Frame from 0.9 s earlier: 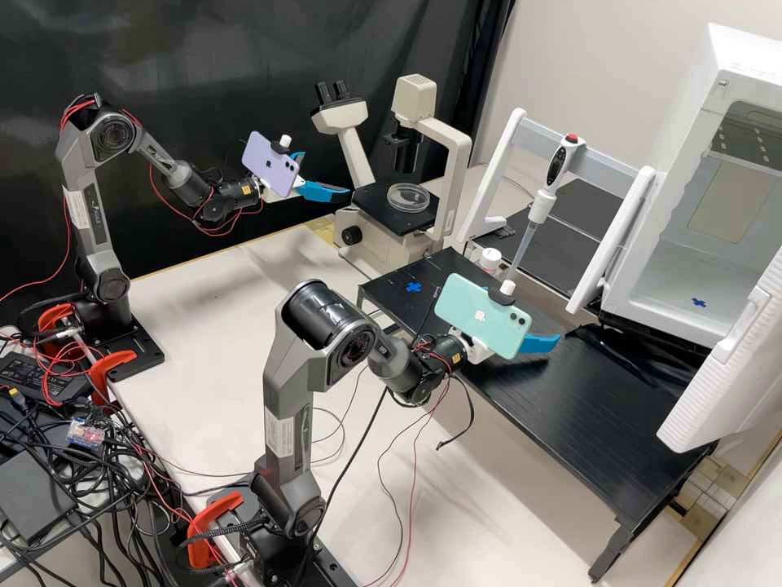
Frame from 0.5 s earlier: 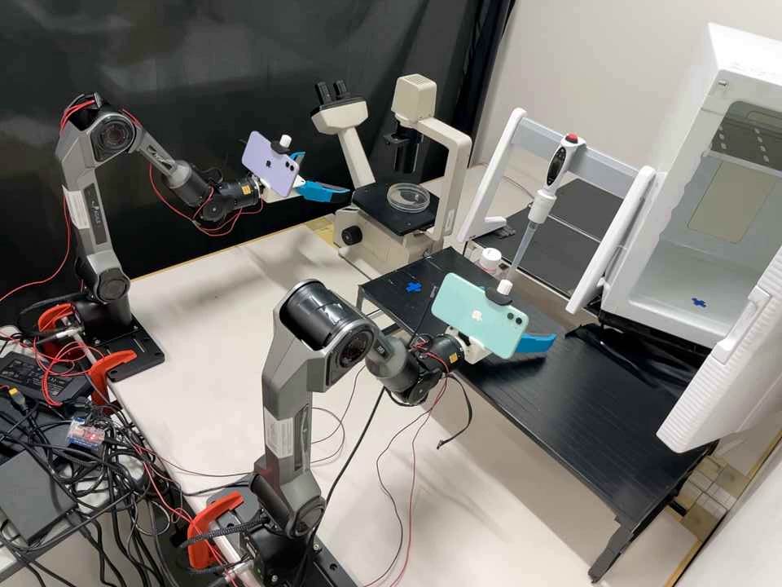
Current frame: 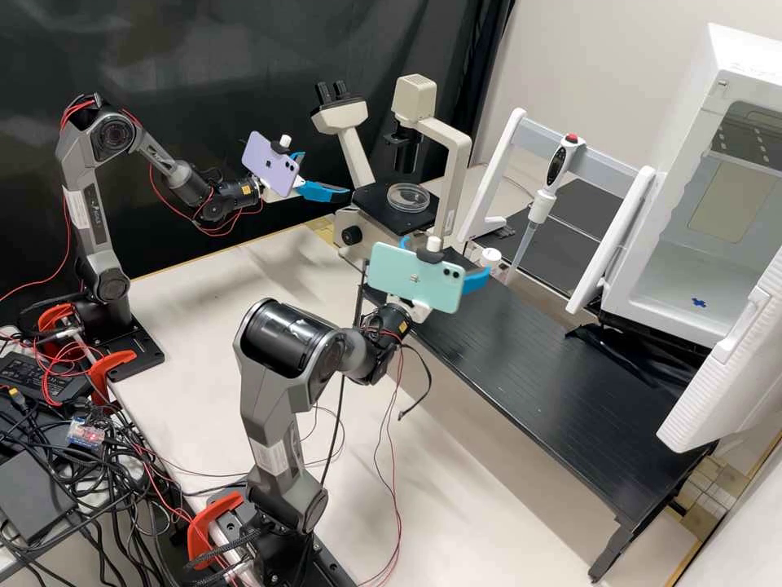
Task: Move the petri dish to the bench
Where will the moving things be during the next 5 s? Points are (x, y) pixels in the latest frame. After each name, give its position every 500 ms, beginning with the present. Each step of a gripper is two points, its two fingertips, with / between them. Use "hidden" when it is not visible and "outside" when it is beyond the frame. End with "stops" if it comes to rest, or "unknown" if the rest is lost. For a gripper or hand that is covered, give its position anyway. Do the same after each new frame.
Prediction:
robot's right gripper: (489, 273)/(415, 242) (436, 218)/(360, 204) (419, 189)/(346, 181) (421, 189)/(353, 181) (441, 199)/(377, 182) (447, 204)/(384, 187) (432, 202)/(401, 193) (430, 206)/(399, 197) stops

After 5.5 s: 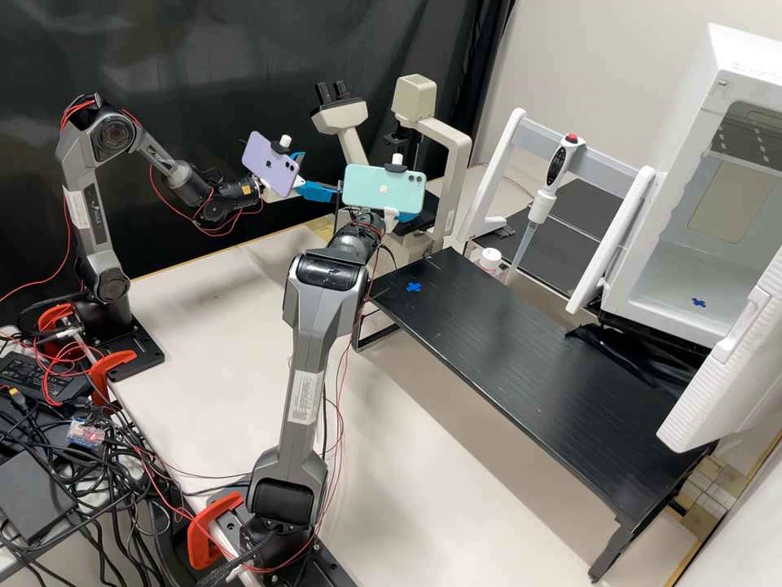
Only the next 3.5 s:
robot's right gripper: (414, 199)/(381, 192) (424, 211)/(389, 202) (439, 227)/(401, 218) (430, 271)/(393, 263) (446, 278)/(410, 269) (451, 287)/(415, 276) (463, 293)/(389, 270) (462, 280)/(386, 258)

